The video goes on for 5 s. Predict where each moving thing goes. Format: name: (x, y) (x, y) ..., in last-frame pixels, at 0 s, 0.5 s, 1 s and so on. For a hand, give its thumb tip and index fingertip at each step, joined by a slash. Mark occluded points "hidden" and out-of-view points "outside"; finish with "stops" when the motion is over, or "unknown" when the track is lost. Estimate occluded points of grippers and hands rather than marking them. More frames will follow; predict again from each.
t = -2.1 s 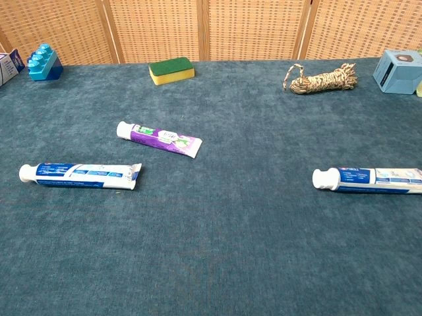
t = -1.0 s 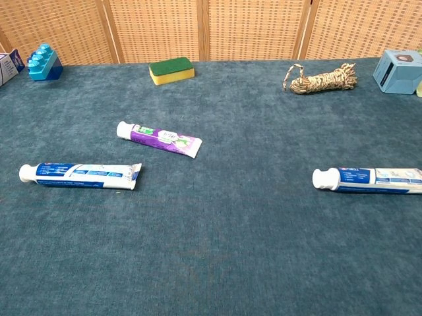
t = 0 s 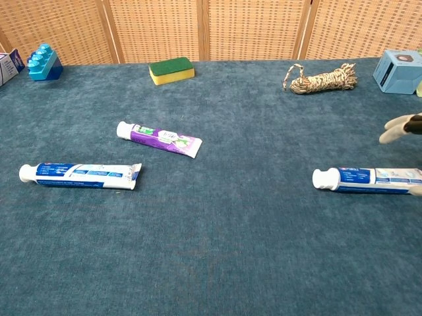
blue and white toothpaste tube: (373, 180) (373, 180) (373, 182) (372, 183) (368, 175) (368, 167) (363, 159) (354, 159) (332, 159) (304, 164) (287, 157)
left robot hand: outside outside outside outside outside outside outside (15, 94)/(37, 60) (88, 102)/(130, 72) (145, 96)/(178, 86) (159, 116)/(197, 98)
right robot hand: (409, 190)/(381, 141) (401, 193)/(382, 157) (400, 197)/(386, 170) (397, 198)/(381, 172) (387, 194)/(375, 166) (386, 189)/(378, 159) (384, 183)/(374, 149) (376, 186)/(362, 148) (349, 184)/(335, 144) (319, 191)/(308, 152) (302, 185)/(292, 146)

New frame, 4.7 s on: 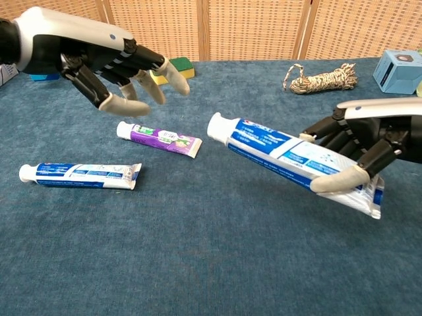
blue and white toothpaste tube: (297, 159) (280, 156) (269, 156) (268, 155) (270, 152) (271, 153) (270, 154) (270, 155) (269, 152) (268, 152) (266, 148)
left robot hand: (149, 110)/(187, 93) (165, 119)/(203, 101) (178, 123)/(216, 104) (180, 123)/(216, 108) (176, 123)/(210, 110) (175, 123)/(209, 110) (177, 122)/(209, 110) (179, 121)/(207, 112) (177, 120)/(202, 111) (175, 118)/(199, 111) (174, 121)/(192, 117)
right robot hand: (311, 186)/(301, 148) (295, 183)/(287, 145) (284, 184)/(276, 145) (282, 182)/(275, 144) (286, 180)/(278, 143) (287, 181)/(279, 143) (285, 183)/(277, 144) (285, 184)/(276, 145) (285, 178)/(277, 142) (286, 178)/(278, 142) (288, 169)/(286, 137)

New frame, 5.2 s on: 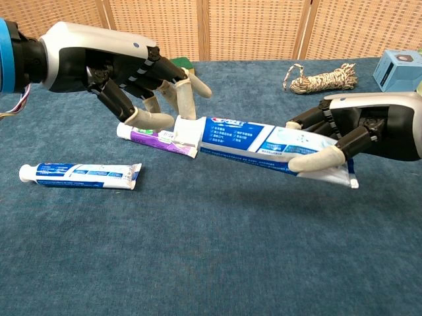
blue and white toothpaste tube: (266, 146) (277, 142) (284, 136) (278, 129) (278, 125) (284, 123) (289, 117) (297, 101) (293, 80) (318, 85) (340, 112)
left robot hand: (173, 122)/(189, 120) (168, 124)/(182, 127) (157, 109)/(181, 106) (170, 112)/(203, 99) (175, 119)/(211, 101) (167, 122)/(204, 106) (162, 122)/(198, 107) (158, 124)/(191, 109) (164, 126)/(195, 112) (104, 100)/(144, 81) outside
right robot hand: (289, 165)/(289, 135) (296, 157)/(299, 132) (302, 151)/(305, 128) (297, 145)/(300, 121) (298, 138)/(301, 115) (303, 136)/(307, 114) (306, 127)/(310, 107) (309, 107)/(317, 88) (308, 86)/(319, 68) (331, 92)/(340, 74) (351, 119)/(357, 101)

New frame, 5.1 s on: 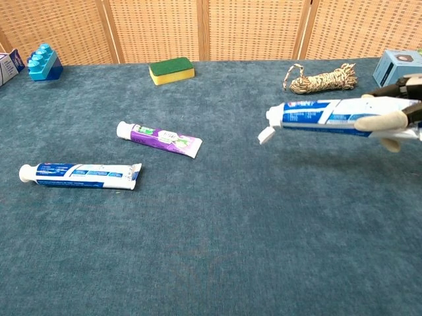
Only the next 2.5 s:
blue and white toothpaste tube: (345, 117) (357, 138) (371, 140) (358, 157) stops
right robot hand: (355, 124)/(361, 106) (361, 146)/(371, 126) (382, 153)/(392, 130) (397, 133)/(386, 129) outside outside

